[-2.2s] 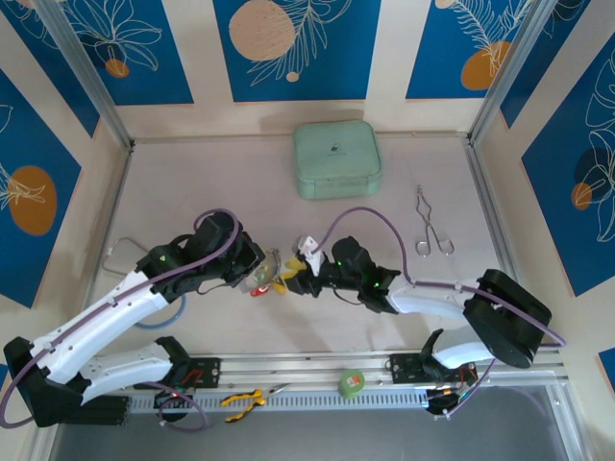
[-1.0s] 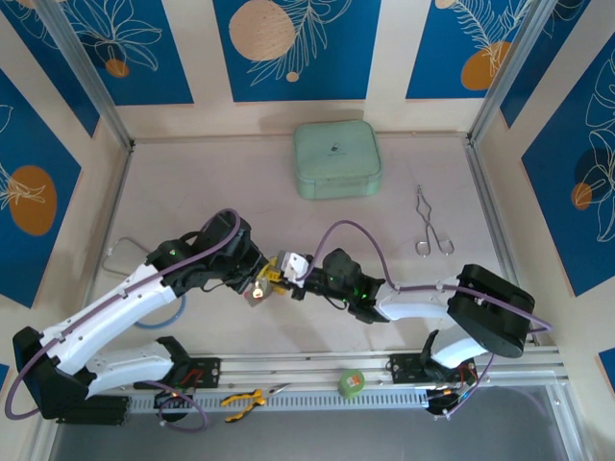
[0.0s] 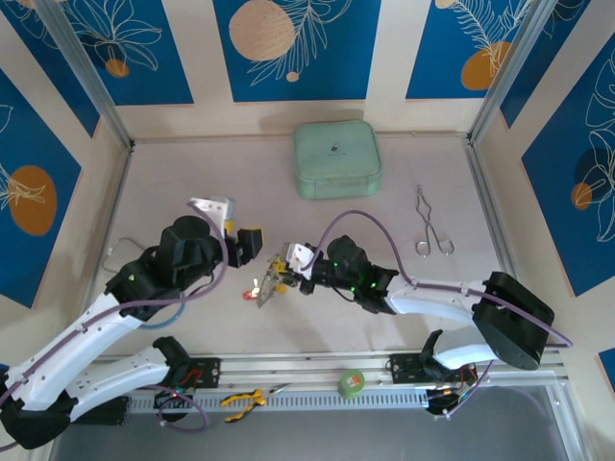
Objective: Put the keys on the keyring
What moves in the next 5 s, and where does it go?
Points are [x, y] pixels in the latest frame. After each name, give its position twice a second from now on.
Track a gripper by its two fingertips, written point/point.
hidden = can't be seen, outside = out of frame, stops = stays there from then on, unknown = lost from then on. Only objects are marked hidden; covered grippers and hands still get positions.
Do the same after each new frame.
metal keyring plate with tagged keys: [268, 282] [279, 282] [281, 284] [284, 287] [287, 291] [290, 293] [291, 293] [285, 290] stops
robot's left gripper: [234, 224]/[259, 230] [264, 257]/[267, 274] [278, 261]/[279, 273] [281, 269]/[281, 270] [286, 274]/[286, 274] [287, 277]/[288, 277] [283, 269]/[288, 282] [280, 269]/[282, 275] [281, 270]/[282, 275] stops
robot's right gripper: [277, 263]/[277, 262] [284, 266]/[284, 266] [288, 271]/[288, 271] [289, 272]/[290, 261] [294, 275]/[295, 263] [292, 276]/[292, 269] [292, 275]/[292, 275] [290, 271]/[290, 271] [288, 274]/[288, 273] [288, 274]/[288, 274] [296, 273]/[296, 256]

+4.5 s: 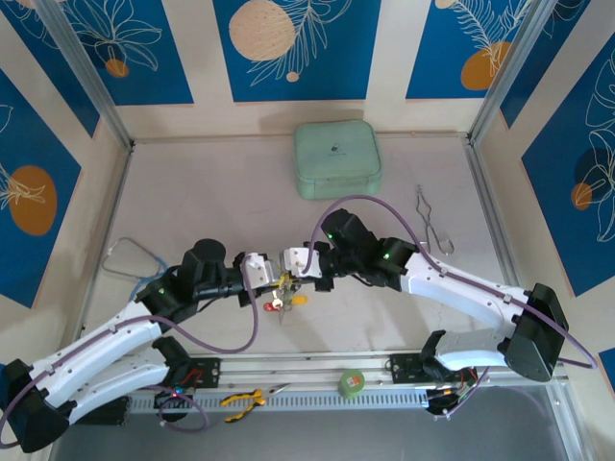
robot's right gripper: [288, 274]/[288, 274] [296, 273]/[296, 255] [295, 276]/[296, 265] [294, 274]/[295, 268] [293, 271]/[293, 270] [292, 275]/[293, 263] [292, 270]/[292, 270] [292, 268]/[292, 268] [290, 271]/[290, 271] [299, 274]/[299, 263] [295, 275]/[295, 267]

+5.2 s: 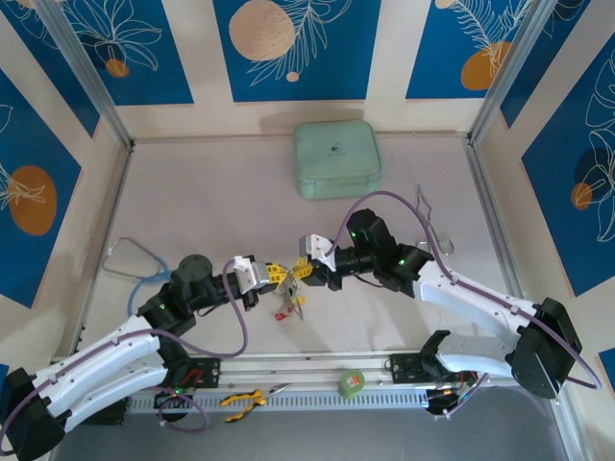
metal keyring plate with tagged keys: [290, 295] [288, 300] [294, 298] [292, 300] [292, 299] [294, 297] [292, 292] [283, 283] [274, 274] [246, 268] [205, 267]
robot's left gripper: [285, 272]/[285, 272] [287, 275]/[287, 276] [290, 276]/[291, 276] [290, 272]/[290, 273] [290, 272]/[291, 272] [289, 272]/[290, 272] [287, 271]/[287, 272] [272, 246]/[287, 277] [213, 223]/[249, 235] [154, 233]/[195, 225] [123, 247]/[161, 230]
robot's right gripper: [295, 274]/[295, 269] [294, 274]/[294, 274] [295, 276]/[295, 270] [301, 283]/[302, 269] [294, 286]/[294, 272] [296, 274]/[296, 273] [299, 267]/[299, 267] [304, 263]/[304, 262] [292, 246]/[292, 245] [241, 244]/[241, 243] [208, 243]/[208, 242]

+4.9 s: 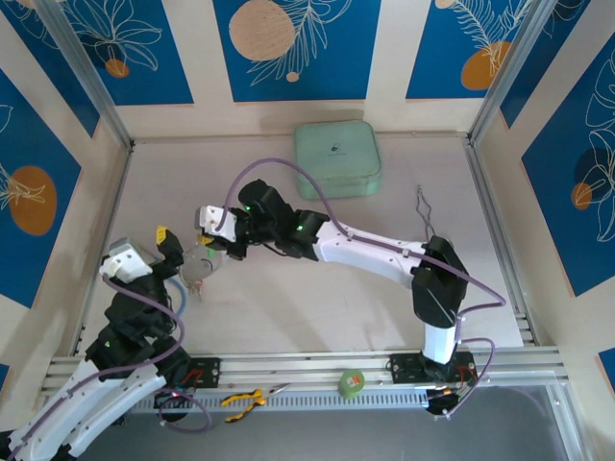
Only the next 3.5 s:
metal keyring plate with tagged keys: [199, 265] [230, 273] [247, 273] [264, 274] [278, 275] stops
robot's left gripper: [120, 246]/[158, 228] [147, 241]/[185, 229] [161, 237]/[199, 228] [166, 236]/[206, 229] [165, 228]/[204, 227] [177, 235]/[212, 237] [177, 216]/[211, 217] [178, 219]/[211, 220]
robot's right gripper: [204, 238]/[204, 237] [261, 262]/[261, 262] [310, 269]/[310, 269] [333, 278]/[332, 265] [366, 229]/[380, 221] [387, 223]/[402, 219] [394, 214]/[409, 212] [397, 215]/[413, 214]

